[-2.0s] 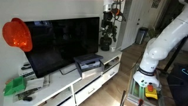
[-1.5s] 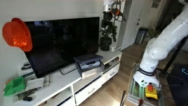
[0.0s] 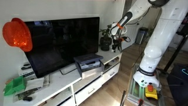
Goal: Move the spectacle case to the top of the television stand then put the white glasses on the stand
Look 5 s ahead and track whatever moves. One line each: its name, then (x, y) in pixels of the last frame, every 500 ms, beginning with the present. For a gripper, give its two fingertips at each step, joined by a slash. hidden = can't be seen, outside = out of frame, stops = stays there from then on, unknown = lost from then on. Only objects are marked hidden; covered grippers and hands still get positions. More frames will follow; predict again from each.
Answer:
gripper: (119, 50)/(115, 52) (118, 49)/(115, 52) (119, 54)/(116, 57) (118, 57)/(115, 60) (118, 57)/(115, 60) (118, 60)/(115, 62) (117, 61)/(113, 64) (116, 62)/(113, 64) (115, 64)/(112, 67) (112, 65)/(110, 68) (110, 66)/(108, 69)

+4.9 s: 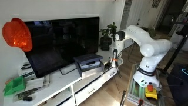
black spectacle case: (107, 66) (107, 66) (107, 66) (107, 66) (107, 66) (107, 66) (109, 65) (112, 65) (116, 64) (119, 62) (119, 59)
gripper: (110, 66)/(108, 69) (110, 66)/(108, 69) (109, 66)/(107, 69) (108, 66)/(107, 70) (107, 68)/(107, 69) (107, 68)/(107, 68) (107, 67)/(107, 67) (110, 66)/(110, 66) (115, 65)/(115, 65) (118, 64)/(118, 64) (118, 61)/(118, 61)

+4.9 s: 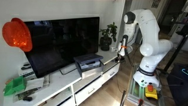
black spectacle case: (120, 59) (116, 56) (111, 56) (107, 56) (105, 56) stops
gripper: (119, 62)/(119, 62) (116, 58)/(116, 58) (111, 58)/(111, 58) (107, 58)/(107, 58) (105, 59)/(105, 59) (104, 57)/(105, 60) (105, 57)/(106, 60) (104, 55)/(105, 59) (105, 55)/(105, 58) (105, 55)/(105, 57) (106, 55)/(105, 56)

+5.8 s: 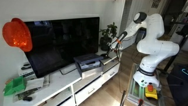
gripper: (106, 55)/(106, 56) (106, 57)/(105, 58) (105, 57)/(105, 58) (104, 57)/(105, 59) (104, 58)/(104, 59) (104, 59)/(104, 59) (103, 57)/(103, 59) (104, 56)/(104, 60) (103, 57)/(104, 60) (103, 58)/(103, 59) (103, 58)/(103, 58)

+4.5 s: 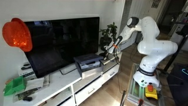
gripper: (103, 58)/(103, 58) (103, 58)/(103, 58) (103, 57)/(103, 58) (102, 57)/(102, 57) (103, 56)/(103, 56) (103, 55)/(103, 57) (104, 56)/(104, 58) (104, 54)/(104, 56) (105, 54)/(104, 56) (105, 55)/(105, 56) (105, 56)/(105, 57)

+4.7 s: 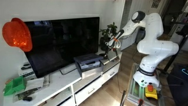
gripper: (105, 55)/(105, 57) (105, 56)/(105, 57) (104, 57)/(104, 57) (104, 56)/(104, 56) (103, 53)/(103, 53) (107, 52)/(107, 52) (112, 51)/(112, 51) (112, 54)/(112, 54) (110, 55)/(110, 55) (110, 55)/(109, 56) (111, 52)/(109, 54)

